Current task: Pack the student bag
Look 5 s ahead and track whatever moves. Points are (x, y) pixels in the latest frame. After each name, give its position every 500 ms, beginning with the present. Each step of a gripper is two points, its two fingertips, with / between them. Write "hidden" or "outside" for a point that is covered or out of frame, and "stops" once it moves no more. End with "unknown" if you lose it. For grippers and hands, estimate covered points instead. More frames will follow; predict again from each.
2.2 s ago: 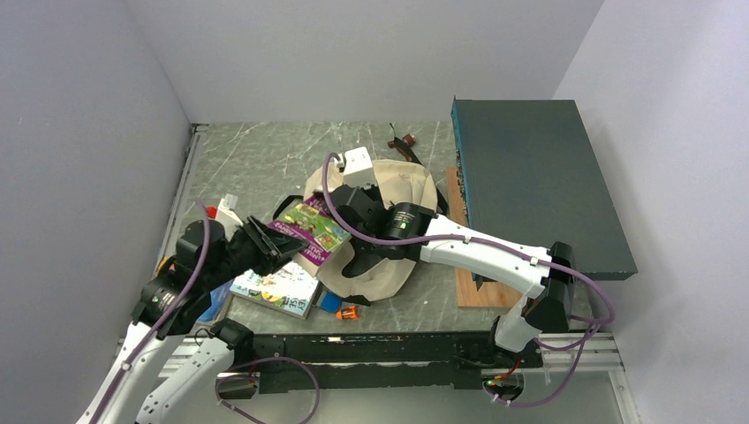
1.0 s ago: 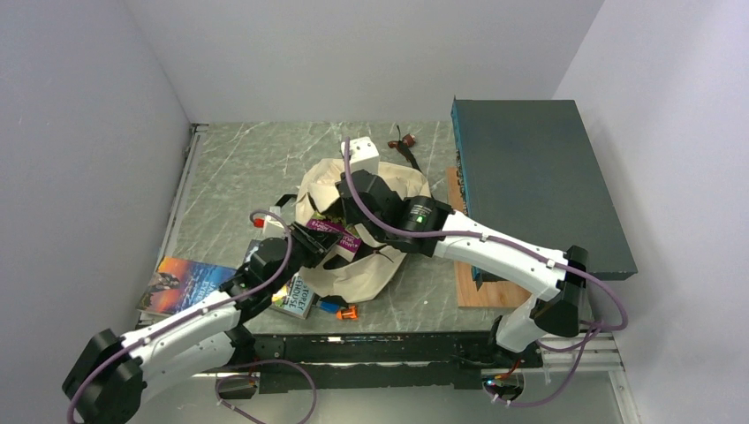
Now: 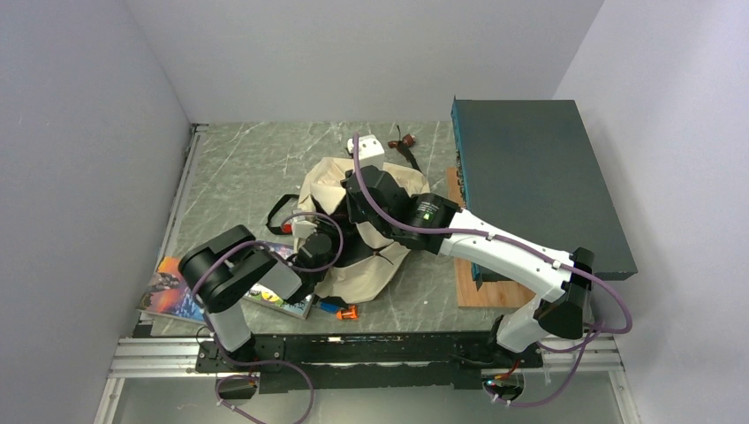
robot's left gripper: (357, 220)/(359, 216) (366, 214)/(367, 209) (363, 237)/(370, 211) (356, 239)/(374, 217) (325, 229)/(349, 228) (268, 247)/(302, 242) (269, 307)/(290, 281) (271, 312)/(291, 282) (251, 300)/(272, 269) (193, 268)/(222, 239) (185, 266)/(219, 241)
robot's right gripper: (349, 197)/(349, 197) (351, 196)/(351, 196) (359, 192)/(360, 192) (370, 193)/(370, 193) (376, 198)/(377, 197) (393, 204)/(393, 204) (390, 205)/(391, 205) (376, 214)/(394, 203) (315, 293)/(331, 252) (300, 333)/(301, 295) (289, 321)/(292, 291)

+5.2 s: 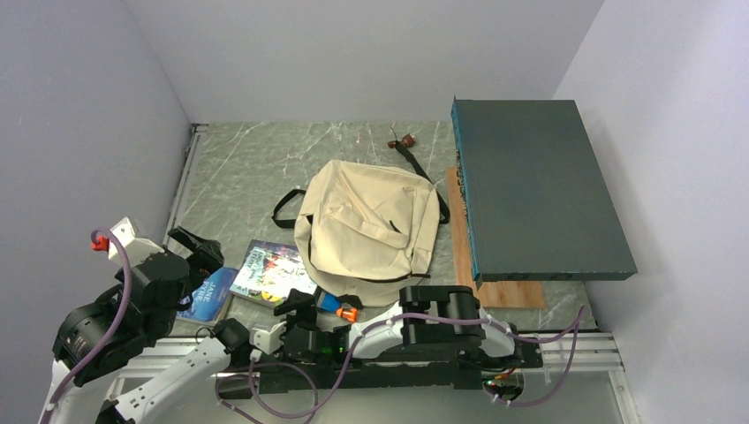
light blue illustrated book: (275, 281) (275, 276) (270, 261) (292, 225) (314, 191) (323, 174) (322, 181) (315, 186) (264, 200) (242, 211) (245, 223)
robot's left gripper: (184, 266)/(217, 241) (185, 263)/(218, 239) (201, 254)/(233, 231) (211, 244)/(242, 231) (279, 212)/(312, 232) (310, 201)/(337, 228) (308, 194)/(325, 209) (322, 204)/(324, 207) (258, 214)/(263, 215) (230, 225)/(236, 225) (233, 236)/(239, 236)
robot's right gripper: (289, 312)/(291, 290) (290, 301)/(290, 297) (292, 279)/(295, 274) (304, 243)/(309, 240) (332, 182)/(336, 185) (331, 180)/(334, 184) (332, 185)/(334, 189) (334, 185)/(340, 193) (354, 212)/(383, 203) (338, 299)/(349, 268) (350, 261)/(352, 256)

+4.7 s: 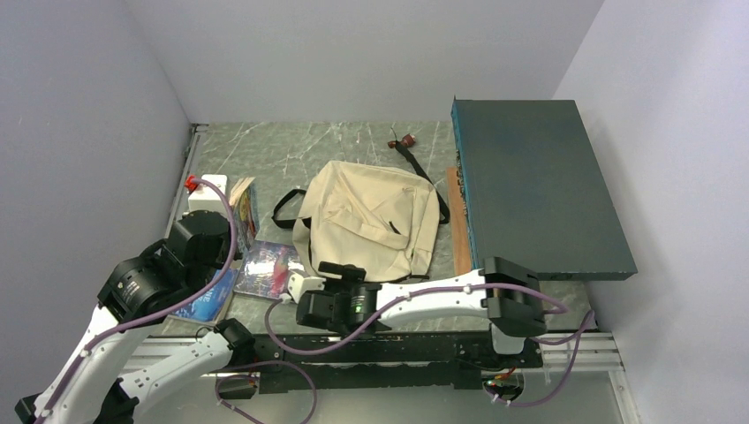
light blue illustrated book: (243, 214) (253, 229) (278, 240) (311, 241) (341, 240) (347, 231) (355, 225) (360, 226) stops
robot's left gripper: (230, 228)/(236, 228) (238, 238)/(244, 238) (264, 256)/(269, 255) (310, 256)/(312, 254) (324, 251)/(325, 248) (336, 238)/(337, 235) (353, 224)/(354, 221) (353, 229)/(354, 220) (352, 249)/(363, 222) (336, 245)/(349, 235) (320, 235)/(333, 232)
robot's right gripper: (342, 291)/(350, 265) (357, 246)/(357, 246) (376, 206)/(376, 206) (369, 202)/(370, 201) (364, 202)/(365, 202) (353, 202)/(354, 202) (352, 204)/(353, 204) (357, 206)/(358, 206) (363, 207)/(364, 207) stops

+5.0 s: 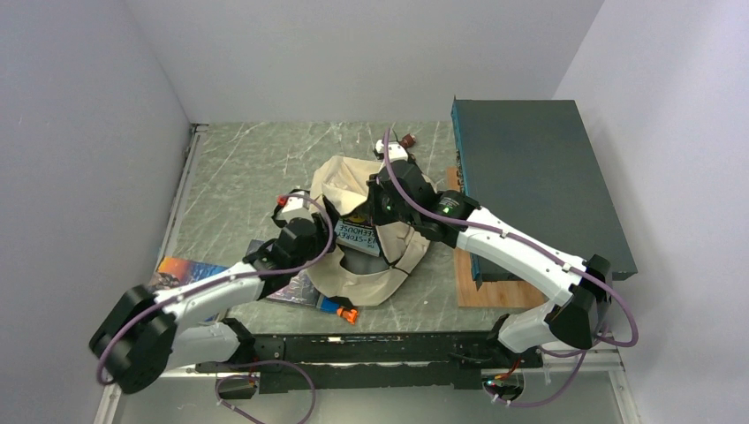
blue and orange book: (188, 289) (188, 289) (188, 289) (189, 289) (191, 289) (192, 289) (194, 281) (203, 250) (205, 240) stops
robot's left gripper: (323, 235)/(335, 233) (342, 234)/(351, 232) (288, 232)/(318, 226) (196, 258)/(224, 231) (182, 311)/(192, 274) (184, 324)/(182, 288) (192, 316)/(190, 295) (208, 268)/(210, 261) (218, 257)/(218, 257) (217, 257)/(217, 255) (213, 275)/(219, 249)
robot's right gripper: (365, 208)/(366, 208) (366, 210)/(367, 210) (356, 221)/(377, 212) (330, 242)/(357, 221) (330, 246)/(357, 224) (342, 247)/(369, 223) (342, 247)/(369, 223) (331, 248)/(359, 225) (283, 265)/(296, 229) (274, 263)/(281, 228) (281, 263)/(289, 228)

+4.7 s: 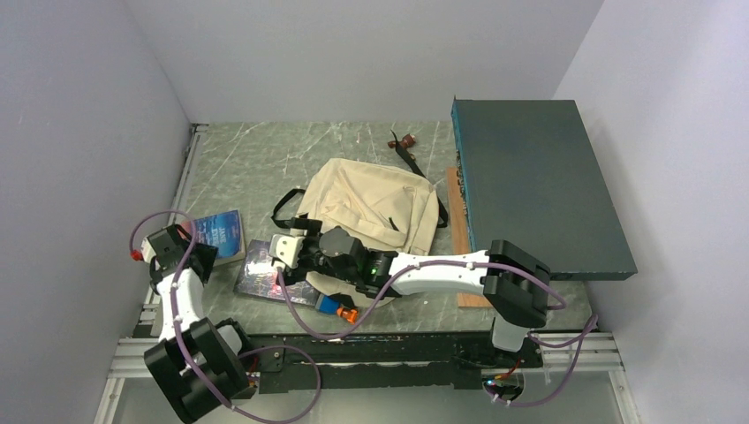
blue and orange book: (206, 240) (206, 240) (225, 220) (231, 217) (232, 217) (232, 217) (232, 217) (233, 214) stops
robot's left gripper: (210, 267)/(215, 253) (218, 268)/(223, 246) (225, 242)/(225, 242) (232, 233)/(232, 233) (232, 228)/(232, 228) (233, 229)/(233, 229) (221, 249)/(232, 229) (227, 250)/(236, 227) (230, 227)/(230, 227) (229, 204)/(229, 204) (228, 209)/(254, 193)
robot's right gripper: (276, 260)/(285, 224) (284, 263)/(293, 228) (283, 260)/(292, 226) (267, 260)/(273, 226) (249, 255)/(254, 221) (269, 252)/(280, 215) (289, 247)/(309, 207) (300, 255)/(320, 214) (305, 253)/(325, 212) (304, 254)/(324, 214) (309, 250)/(330, 210)

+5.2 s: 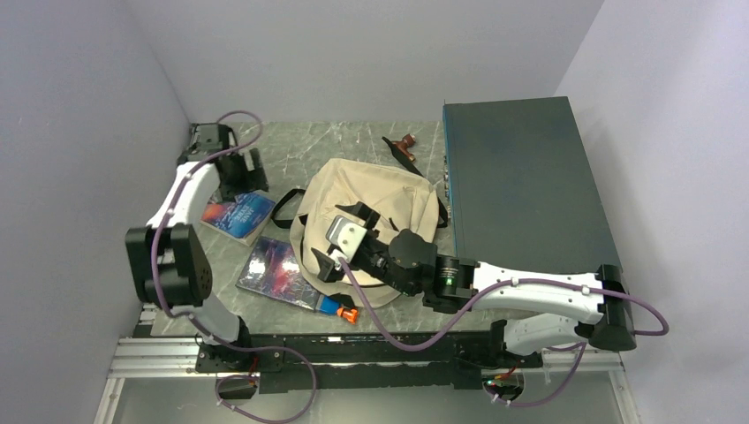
blue and orange book: (238, 212) (235, 211) (231, 212) (226, 215) (223, 220) (225, 217) (228, 215) stops
robot's left gripper: (236, 200)/(266, 191) (245, 194)/(277, 190) (250, 204)/(279, 202) (256, 226)/(256, 226) (220, 223)/(251, 210) (196, 248)/(221, 225) (210, 251)/(228, 234) (218, 256)/(241, 234) (238, 266)/(260, 242) (245, 283)/(264, 255) (242, 281)/(263, 253)
robot's right gripper: (312, 248)/(334, 207) (326, 245)/(350, 205) (330, 245)/(354, 205) (330, 246)/(355, 207) (321, 255)/(345, 215) (289, 278)/(315, 239) (283, 315)/(305, 278) (282, 326)/(295, 292) (292, 312)/(305, 283) (292, 308)/(302, 284) (299, 301)/(305, 288)

